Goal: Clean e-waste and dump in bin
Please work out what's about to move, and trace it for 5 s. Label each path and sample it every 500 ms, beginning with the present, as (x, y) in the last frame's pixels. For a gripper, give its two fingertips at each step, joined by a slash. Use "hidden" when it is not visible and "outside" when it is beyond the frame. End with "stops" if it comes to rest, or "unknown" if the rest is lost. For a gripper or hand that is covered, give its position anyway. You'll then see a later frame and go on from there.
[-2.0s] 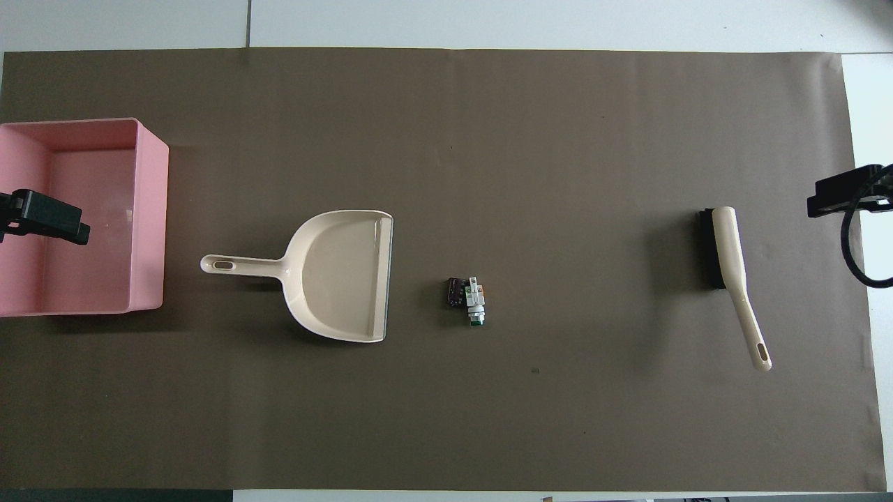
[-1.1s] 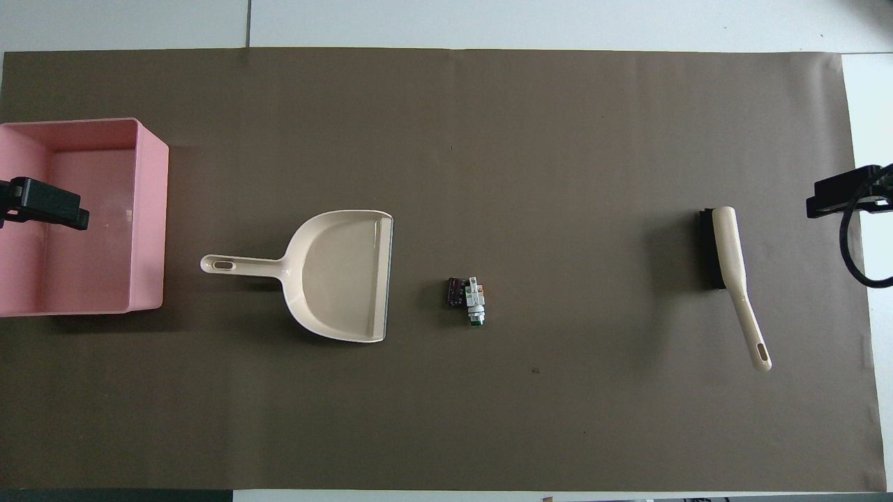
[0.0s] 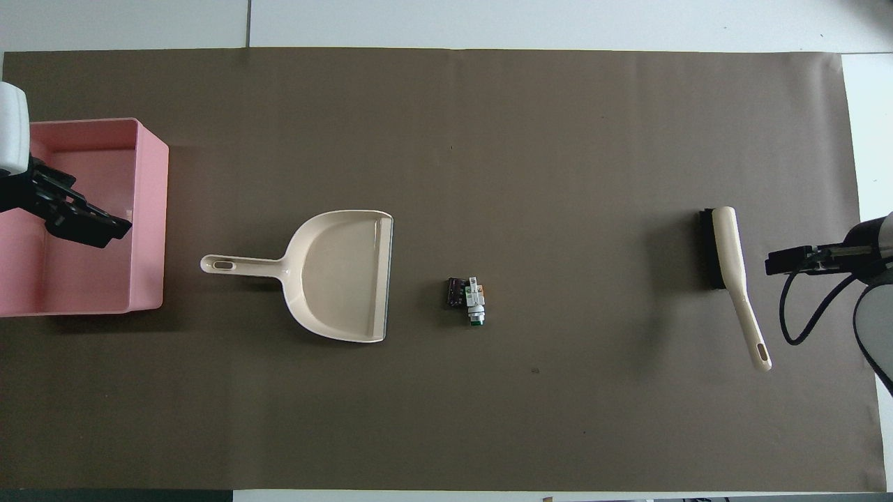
beige dustpan: (324, 275) (324, 275) (324, 275) (324, 275) (324, 274) (322, 263) (325, 251) (350, 265) (359, 279) (365, 286) (369, 288)
beige hand brush with black bristles: (731, 276) (731, 276) (731, 276) (731, 276) (731, 276) (728, 255) (719, 257) (629, 297) (555, 320) (515, 328) (454, 342)
robot's left gripper: (115, 225)/(59, 185) (184, 246)/(159, 189) (239, 264)/(225, 214) (238, 278)/(234, 232) (261, 285)/(258, 244) (257, 274)/(255, 256) (250, 264)/(248, 245) (287, 266)/(287, 247) (297, 278)/(298, 258) (301, 285)/(303, 266) (305, 288)/(307, 269)
robot's right gripper: (843, 260)/(777, 262) (800, 284)/(745, 291) (784, 300)/(733, 307) (773, 306)/(730, 312) (753, 308)/(739, 310) (747, 291)/(733, 292) (736, 292)/(720, 291) (647, 341)/(631, 341) (568, 360)/(553, 361) (542, 366)/(527, 368) (487, 371)/(474, 373)

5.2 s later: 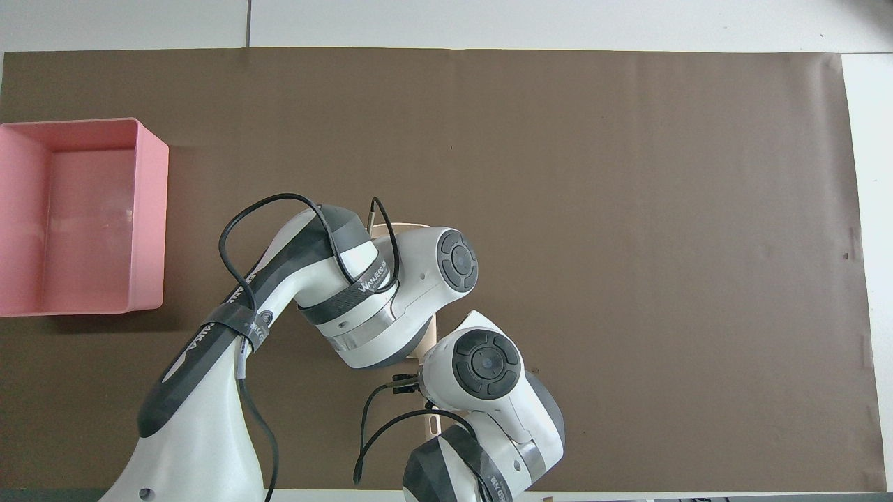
beige dustpan: (371, 289) (377, 285) (373, 276) (340, 257) (272, 234) (172, 210) (64, 203) (4, 211) (5, 223) (6, 215) (3, 179)
beige hand brush with black bristles: (428, 349) (421, 347) (463, 333) (614, 285) (715, 262) (739, 269) (737, 277) stops
dark cylindrical capacitor: hidden hidden hidden (323, 240) (252, 220) (159, 200) hidden hidden hidden (126, 227) hidden
grey switch with green button: hidden hidden hidden (342, 283) (272, 263) (178, 244) hidden hidden hidden (77, 233) (108, 231)
robot's left gripper: (305, 288)/(307, 269) (314, 284)/(317, 266) (316, 278)/(317, 260) (267, 258)/(269, 238) (197, 240)/(200, 219) (96, 222)/(96, 200) outside outside outside outside outside
robot's right gripper: (443, 379)/(429, 380) (414, 379)/(399, 381) (462, 374)/(447, 375) (620, 333)/(603, 333) (768, 303)/(752, 305) (754, 304)/(740, 305) (760, 313)/(746, 314) (755, 309)/(741, 310) (752, 308)/(738, 309) (754, 309)/(733, 310) (773, 285)/(718, 291)

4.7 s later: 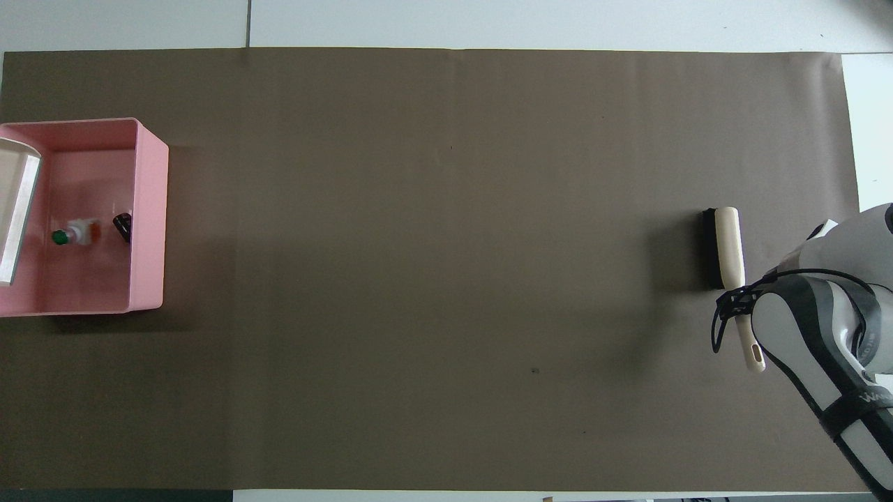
beige dustpan: (6, 212) (2, 162) hidden (59, 213) (206, 231) (295, 256) (331, 264) (335, 268) (331, 269) stops
grey switch with green button: (77, 233) (124, 230) (128, 230) hidden hidden hidden hidden hidden hidden hidden hidden
robot's left gripper: outside outside outside outside (112, 220)/(117, 197) (234, 249)/(239, 229) (267, 262)/(269, 243) (270, 265)/(273, 247) (265, 267)/(268, 249) (261, 269)/(264, 252) (241, 279)/(240, 232)
robot's right gripper: (761, 309)/(726, 311) (777, 263)/(719, 268) (836, 207)/(762, 208) outside/(846, 209) outside/(823, 213) outside/(812, 222) outside/(814, 221) stops

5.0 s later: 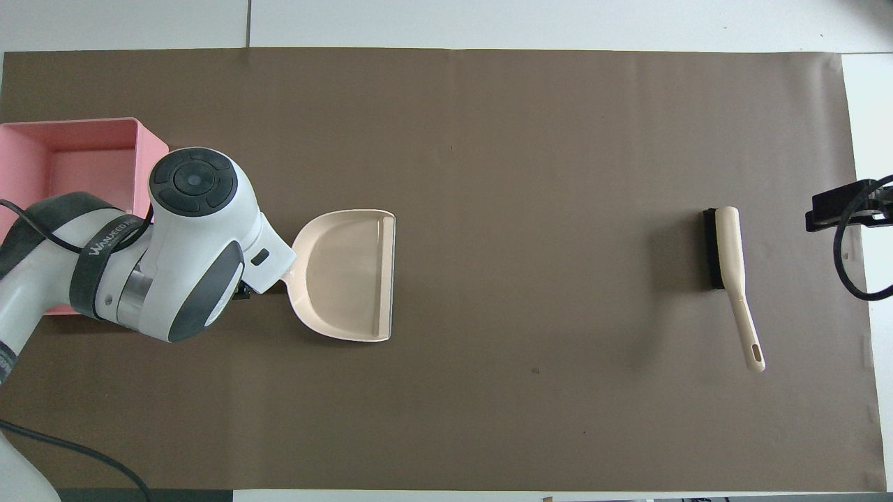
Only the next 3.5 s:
robot's left gripper: (241, 279)/(240, 232) (215, 271)/(176, 232) (155, 220)/(95, 212) (37, 196)/outside (16, 210)/outside (42, 224)/outside (55, 230)/outside (45, 231)/outside

